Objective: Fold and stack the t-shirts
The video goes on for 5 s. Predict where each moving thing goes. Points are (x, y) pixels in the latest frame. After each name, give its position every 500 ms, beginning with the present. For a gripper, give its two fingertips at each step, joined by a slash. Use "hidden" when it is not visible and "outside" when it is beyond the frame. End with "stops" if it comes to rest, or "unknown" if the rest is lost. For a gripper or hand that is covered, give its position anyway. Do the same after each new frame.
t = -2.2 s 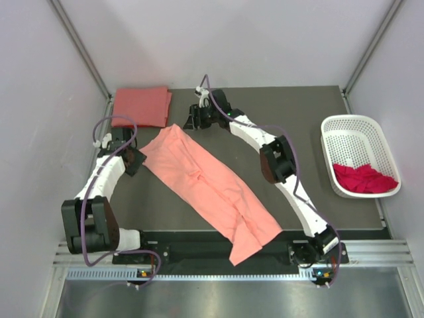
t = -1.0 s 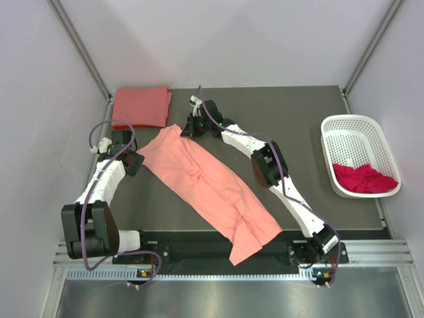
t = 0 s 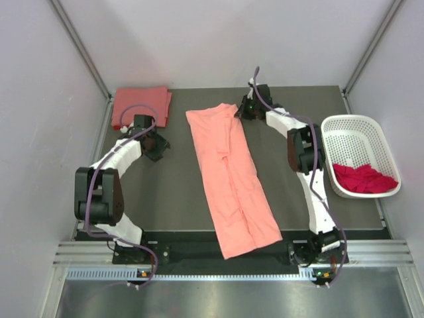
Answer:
salmon pink t-shirt: (233, 180) (240, 162) (241, 160) (241, 160) (241, 160) (241, 160) (241, 160) (241, 160) (241, 160) (241, 160) (240, 152)
robot's left gripper: (162, 156)/(169, 148) (181, 150)/(188, 143) (198, 167)/(207, 162) (213, 203)/(222, 202) (212, 221)/(221, 219) (215, 225)/(223, 221) (217, 226)/(223, 222) (219, 227)/(223, 225) (219, 227)/(225, 224) (223, 226)/(223, 226) (218, 220)/(218, 220)
robot's right gripper: (235, 116)/(236, 116) (254, 103)/(254, 103) (254, 98)/(270, 105) (270, 128)/(287, 133) (274, 199)/(288, 204) (277, 209)/(285, 213) (275, 215)/(283, 218) (272, 215)/(279, 217) (272, 215)/(278, 217) (275, 218)/(275, 218) (271, 216)/(271, 216)

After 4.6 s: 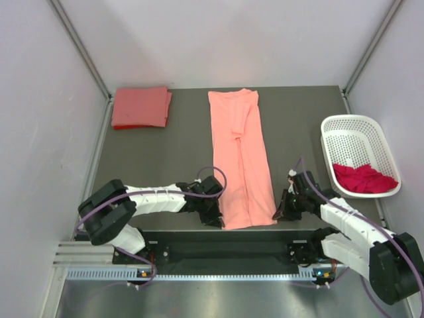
salmon pink t-shirt: (241, 160) (239, 151) (238, 143) (238, 139) (238, 135) stops
robot's left gripper: (223, 226)/(223, 226) (219, 216)/(219, 216) (214, 171)/(214, 171) (215, 149)/(215, 149) (216, 144)/(216, 144) (216, 143)/(216, 143) (214, 143)/(218, 142) (204, 146)/(215, 142) (210, 169)/(219, 167) (212, 169)/(220, 167) (211, 173)/(220, 170)
robot's right gripper: (274, 218)/(274, 218) (270, 214)/(270, 214) (261, 172)/(261, 172) (260, 150)/(260, 150) (260, 141)/(260, 141) (259, 139)/(260, 139) (257, 134)/(260, 136) (266, 147)/(278, 149) (264, 166)/(273, 167) (263, 164)/(269, 165) (262, 164)/(268, 166)

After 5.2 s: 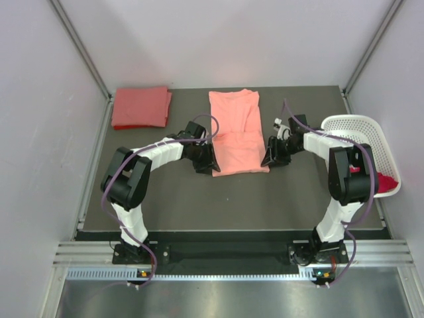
salmon pink t-shirt: (238, 133) (238, 133) (238, 138) (238, 145) stops
robot's left gripper: (212, 173)/(220, 170) (216, 172)/(218, 172) (211, 181)/(211, 181) (202, 187)/(208, 186) (222, 152)/(222, 151) (223, 155)/(223, 155) (226, 154)/(228, 154) (234, 186)/(235, 186) (221, 180)/(222, 179) (224, 154)/(226, 154) (223, 150)/(223, 150)
robot's right gripper: (262, 165)/(268, 167) (264, 171)/(267, 172) (268, 177)/(268, 177) (268, 191)/(274, 191) (247, 162)/(247, 162) (244, 192)/(244, 193) (240, 172)/(241, 172) (256, 188)/(256, 188) (254, 188)/(255, 188) (253, 161)/(253, 161) (251, 151)/(251, 151)

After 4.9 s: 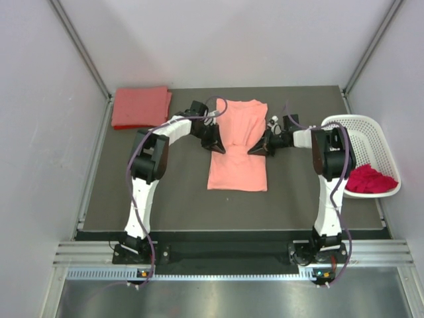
robot's left gripper: (224, 152)/(224, 152) (221, 148)/(222, 147) (218, 153)/(220, 152) (215, 164)/(218, 163) (205, 179)/(213, 178) (203, 192)/(211, 189) (203, 191)/(211, 186) (207, 189)/(213, 183) (208, 188)/(213, 184) (208, 188)/(214, 183) (202, 188)/(211, 183)
robot's right gripper: (249, 153)/(249, 153) (263, 148)/(263, 148) (248, 147)/(248, 147) (269, 165)/(269, 165) (268, 173)/(278, 178) (262, 190)/(269, 195) (261, 187)/(267, 192) (261, 185)/(266, 189) (261, 184)/(266, 189) (261, 185)/(267, 190) (262, 183)/(273, 189)

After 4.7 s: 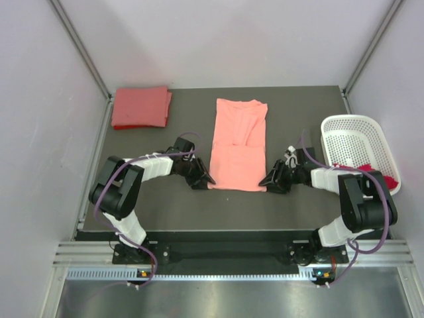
robot's left gripper: (208, 188)/(214, 183) (192, 189)/(204, 186) (202, 188)/(212, 197) (196, 181)/(204, 191) (192, 171)/(199, 178) (192, 178)/(197, 184) (195, 182)/(201, 198) (199, 191)/(201, 207) (202, 189)/(205, 204) (200, 185)/(204, 200) (202, 186)/(206, 203)
robot's right gripper: (260, 185)/(265, 190) (269, 182)/(289, 188) (261, 171)/(281, 159) (269, 200)/(274, 176) (265, 202)/(265, 184) (262, 193)/(262, 186) (259, 192)/(259, 188) (259, 191)/(259, 191) (260, 196)/(260, 185) (260, 188)/(260, 182) (261, 189)/(261, 189)

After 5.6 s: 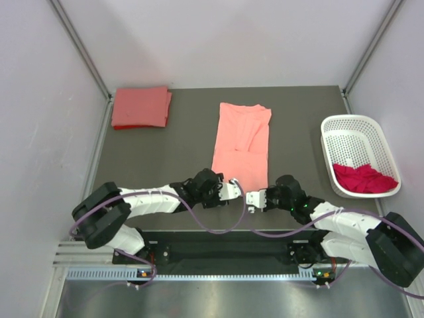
salmon pink t-shirt: (242, 150) (241, 151) (235, 159) (227, 172) (226, 174) (227, 166) (226, 163) (226, 160) (225, 158) (224, 155) (223, 152)
robot's left gripper: (214, 183)/(217, 199) (220, 189)/(220, 189) (216, 199)/(216, 199) (218, 218)/(218, 218) (217, 214)/(217, 214) (214, 188)/(214, 188) (211, 170)/(211, 170) (208, 153)/(208, 153) (208, 149)/(208, 149) (204, 142)/(204, 142) (205, 136)/(205, 136)
robot's right gripper: (261, 191)/(261, 191) (261, 191)/(261, 191) (260, 196)/(260, 196) (262, 206)/(262, 206) (257, 194)/(257, 194) (251, 173)/(251, 172) (246, 156)/(246, 156) (240, 141)/(241, 141) (239, 138)/(239, 138) (235, 129)/(235, 129) (234, 126)/(234, 126)

